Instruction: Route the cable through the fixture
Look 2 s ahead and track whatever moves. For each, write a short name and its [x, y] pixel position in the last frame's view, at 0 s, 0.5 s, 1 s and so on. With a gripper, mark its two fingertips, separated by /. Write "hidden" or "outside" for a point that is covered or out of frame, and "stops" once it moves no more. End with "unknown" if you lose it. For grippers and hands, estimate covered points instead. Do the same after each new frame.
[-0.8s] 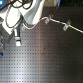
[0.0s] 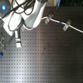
robot's right gripper: [23, 24]/[23, 23] [24, 22]/[24, 21] [25, 23]/[25, 22] [24, 22]/[24, 21] [22, 20]/[22, 19]

